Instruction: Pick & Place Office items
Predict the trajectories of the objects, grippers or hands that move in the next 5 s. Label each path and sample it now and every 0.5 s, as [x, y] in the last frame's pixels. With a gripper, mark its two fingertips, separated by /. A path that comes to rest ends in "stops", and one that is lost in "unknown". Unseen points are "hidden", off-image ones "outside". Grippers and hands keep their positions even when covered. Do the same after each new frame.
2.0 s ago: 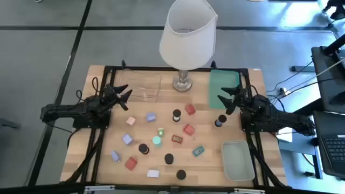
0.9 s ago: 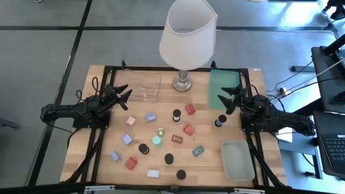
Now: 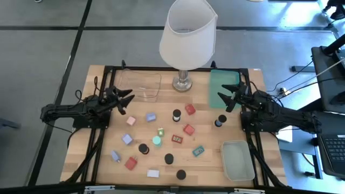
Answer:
blue hourglass with black caps: [220, 121] [220, 121] [220, 121] [220, 121] [220, 121] [220, 121] [220, 120] [216, 116] [207, 106] [194, 98] [176, 98]
robot's left gripper: [133, 91]/[135, 96] [134, 94]/[136, 99] [135, 94]/[136, 100] [135, 94]/[136, 100] [135, 95]/[137, 101] [135, 95]/[137, 101] [135, 95]/[137, 101] [135, 95]/[137, 101] [135, 95]/[137, 101] [130, 86]/[133, 92] [141, 91]/[143, 98]
robot's right gripper: [218, 93]/[222, 85] [212, 103]/[214, 95] [216, 121]/[213, 110] [209, 119]/[209, 106] [217, 120]/[217, 108] [220, 122]/[221, 111] [220, 123]/[223, 112] [220, 121]/[222, 114] [217, 116]/[218, 109] [197, 100]/[199, 92] [179, 102]/[180, 94]

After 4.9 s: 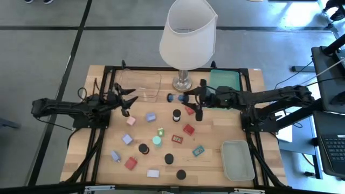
blue hourglass with black caps: [177, 98] [174, 99] [173, 99] [173, 100] [172, 102] [172, 101] [172, 101] [171, 99] [170, 96] [139, 67] [144, 66]
robot's left gripper: [137, 90]/[139, 97] [157, 97]/[158, 105] [161, 101]/[163, 109] [163, 103]/[165, 113] [163, 97]/[166, 107] [163, 97]/[166, 106] [163, 99]/[166, 107] [163, 98]/[166, 106] [161, 92]/[165, 101] [133, 71]/[140, 74] [140, 71]/[147, 75]
robot's right gripper: [181, 102]/[183, 93] [178, 102]/[180, 94] [178, 103]/[180, 94] [178, 105]/[179, 97] [178, 105]/[178, 96] [178, 104]/[178, 95] [178, 104]/[178, 95] [178, 106]/[178, 94] [183, 101]/[184, 88] [187, 104]/[190, 91] [188, 104]/[190, 91]

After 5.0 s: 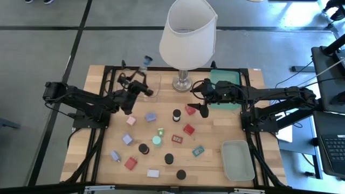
blue hourglass with black caps: [144, 66] [163, 86] [142, 85] hidden [130, 86] [130, 84] stops
robot's left gripper: [140, 71]/[147, 75] [158, 86]/[162, 93] [135, 82]/[140, 87] [129, 83]/[134, 87] [128, 82]/[133, 86] [126, 77]/[132, 82] [127, 72]/[134, 77] [143, 87]/[147, 93] [146, 105]/[149, 113] [150, 108]/[152, 117] [151, 111]/[153, 121]

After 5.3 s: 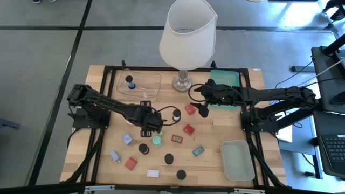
lavender charger plug: hidden hidden hidden [151, 117] [151, 117] [151, 117] [155, 113] [160, 107] [161, 104] [168, 103] [177, 102]
robot's left gripper: [150, 113]/[150, 123] [148, 113]/[150, 122] [146, 111]/[149, 121] [146, 111]/[150, 121] [147, 113]/[151, 123] [148, 115]/[151, 121] [153, 110]/[156, 116] [159, 103]/[163, 110] [158, 101]/[162, 107] [163, 99]/[166, 106] [174, 99]/[177, 105]
robot's right gripper: [190, 103]/[194, 91] [190, 103]/[194, 91] [190, 103]/[194, 91] [190, 103]/[194, 91] [190, 103]/[194, 91] [190, 103]/[194, 91] [190, 103]/[194, 91] [190, 103]/[194, 90] [188, 101]/[193, 89] [184, 102]/[187, 93] [179, 107]/[181, 98]

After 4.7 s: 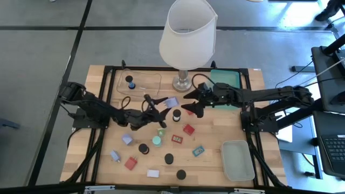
lavender charger plug: [171, 102] [179, 101] [179, 102] hidden hidden hidden hidden hidden hidden hidden hidden
robot's left gripper: [169, 99]/[173, 106] [176, 98]/[179, 105] [176, 99]/[180, 105] [174, 98]/[180, 106] [167, 100]/[174, 108] [159, 101]/[167, 107] stops
robot's right gripper: [181, 106]/[183, 97] [179, 107]/[181, 98] [180, 104]/[181, 101] [180, 103]/[181, 100] [196, 92]/[198, 88] [220, 85]/[224, 82] [225, 88]/[228, 86] [223, 93]/[226, 91] [222, 95]/[226, 92] [220, 97]/[224, 94] [219, 96]/[225, 92]

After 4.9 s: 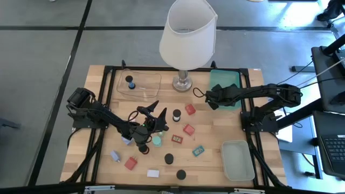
robot's right gripper: [220, 97]/[225, 93] [210, 93]/[217, 88] [193, 104]/[200, 98] [185, 111]/[192, 105] [185, 109]/[193, 105] [186, 111]/[193, 106] [187, 110]/[192, 106] [202, 93]/[208, 89] [221, 83]/[228, 81] [216, 79]/[223, 78] [215, 81]/[222, 80]

